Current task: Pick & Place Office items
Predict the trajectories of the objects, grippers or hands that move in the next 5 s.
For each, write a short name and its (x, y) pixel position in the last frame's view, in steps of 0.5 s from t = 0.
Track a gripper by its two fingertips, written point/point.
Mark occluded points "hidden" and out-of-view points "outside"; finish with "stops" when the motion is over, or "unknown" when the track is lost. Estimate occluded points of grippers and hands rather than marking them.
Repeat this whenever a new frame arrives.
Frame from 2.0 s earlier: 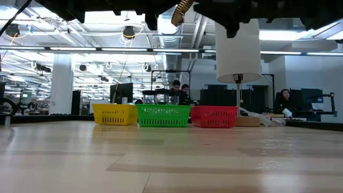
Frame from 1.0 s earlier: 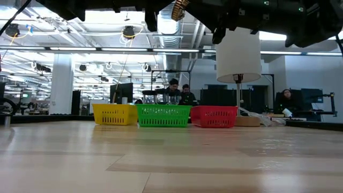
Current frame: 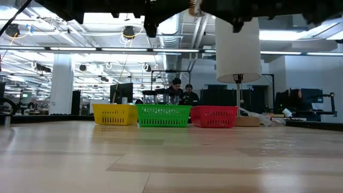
gold metal wristwatch: (196, 3) (214, 58) (215, 90) hidden hidden hidden hidden hidden hidden hidden hidden
robot's left gripper: (193, 1)/outside (193, 6)/outside (193, 6)/outside (193, 5)/outside (193, 4)/outside (193, 2)/outside outside (151, 18)/(150, 3) outside outside outside
robot's right gripper: (199, 6)/(199, 7) (222, 52)/(222, 52) (216, 90)/(216, 90) (211, 96)/(213, 94) (209, 87)/(213, 83) (249, 43)/(244, 48) (337, 12)/(313, 23) outside/(324, 13) outside/(324, 18) stops

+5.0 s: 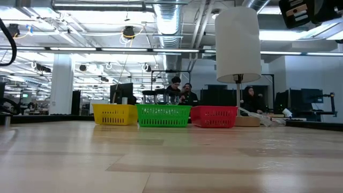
robot's left gripper: outside outside outside (108, 28)/(109, 25) outside outside stops
robot's right gripper: outside/(323, 17) outside/(323, 17) outside/(323, 17) outside (223, 7)/(218, 13) (179, 41)/(178, 43) (158, 43)/(161, 48) (161, 35)/(163, 42) (163, 40)/(167, 45) (160, 30)/(164, 36) (157, 33)/(160, 37)

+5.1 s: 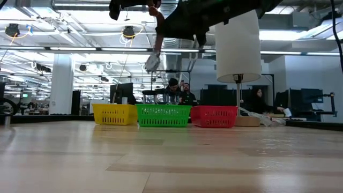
brown strap wristwatch: (158, 40) (164, 46) (170, 52) (181, 59) (208, 74) (208, 88) (208, 102) hidden hidden hidden hidden
robot's left gripper: outside (160, 2)/(160, 1) (160, 3)/(160, 1) (154, 26)/(159, 20) (154, 30)/(158, 24) (155, 29)/(159, 23) (155, 29)/(159, 23) (155, 29)/(159, 23) (155, 29)/(159, 23) (151, 12)/(152, 10) (112, 1)/(112, 1)
robot's right gripper: (157, 32)/(159, 35) (156, 28)/(156, 29) (158, 33)/(158, 33) (168, 52)/(168, 52) (201, 52)/(201, 52) (207, 79)/(207, 79) (206, 98)/(208, 97) (203, 98)/(207, 97) (198, 91)/(202, 91) (243, 34)/(236, 38) outside/(274, 1)

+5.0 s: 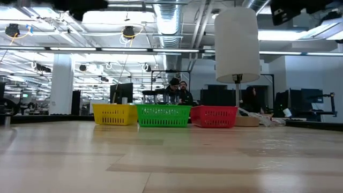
robot's left gripper: (112, 1)/(112, 1) (98, 24)/(98, 24) (95, 35)/(95, 35) (95, 41)/(95, 41) (95, 48)/(95, 48) (96, 47)/(95, 47) (92, 31)/(92, 31) (87, 42)/(87, 42) (89, 63)/(89, 62) (88, 74)/(88, 74) (88, 74)/(88, 74)
robot's right gripper: outside/(274, 1) (273, 21)/(268, 24) (284, 32)/(279, 35) (286, 48)/(281, 50) stops

